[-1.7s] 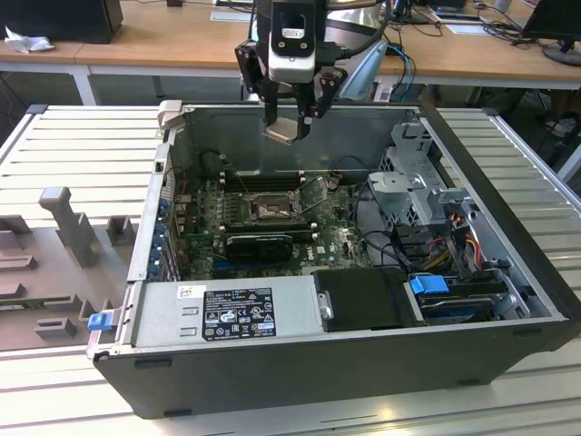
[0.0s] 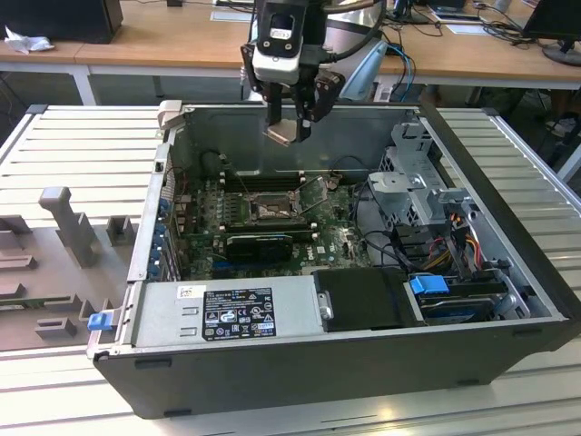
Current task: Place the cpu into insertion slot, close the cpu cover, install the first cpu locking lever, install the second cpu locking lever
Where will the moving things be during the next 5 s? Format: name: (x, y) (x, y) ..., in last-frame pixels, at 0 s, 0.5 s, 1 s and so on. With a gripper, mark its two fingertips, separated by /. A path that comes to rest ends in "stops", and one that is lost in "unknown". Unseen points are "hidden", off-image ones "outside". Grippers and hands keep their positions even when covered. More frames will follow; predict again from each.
gripper: (300, 140)/(277, 126) (300, 140)/(278, 126) (300, 142)/(280, 126) (300, 142)/(281, 126) (300, 143)/(282, 127) (300, 143)/(283, 127) (299, 144)/(283, 127) (299, 144)/(284, 127) (299, 145)/(285, 128) (298, 147)/(287, 128) (297, 150)/(288, 131)

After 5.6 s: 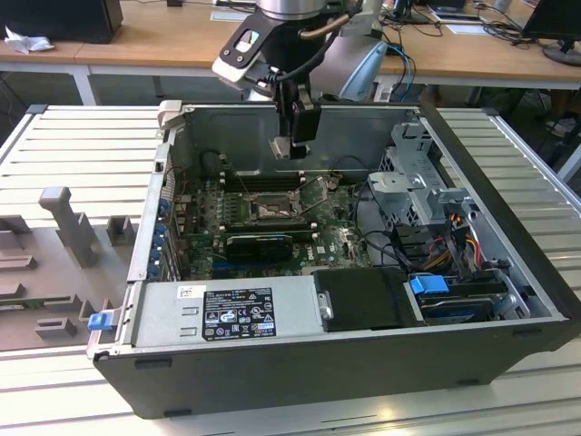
silver CPU chip: (289, 147) (288, 152) (286, 157) (285, 161) (283, 165) (282, 168) (281, 172) (281, 176) (280, 179) (279, 183) (275, 189)
gripper: (296, 159)/(288, 140) (294, 164)/(288, 145) (292, 168)/(286, 149) (289, 172)/(284, 152) (287, 176)/(282, 157) (286, 180)/(281, 160) (286, 184)/(281, 164) (286, 188)/(281, 168) (285, 190)/(280, 171) (283, 195)/(279, 176) (280, 200)/(275, 181)

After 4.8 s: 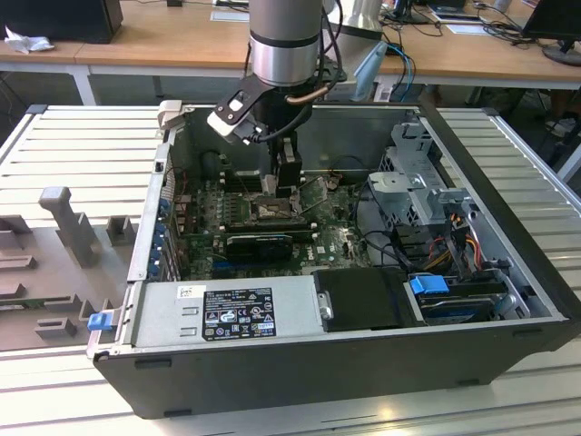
silver CPU chip: (278, 185) (274, 191) (273, 194) (273, 194) (273, 196) (274, 198) (274, 200) (274, 202) stops
gripper: (282, 198)/(277, 178) (278, 203)/(274, 184) (277, 205)/(273, 186) (277, 204)/(273, 186) (276, 204)/(273, 186) (275, 206)/(272, 188) (275, 210)/(272, 192) (276, 212)/(273, 194) stops

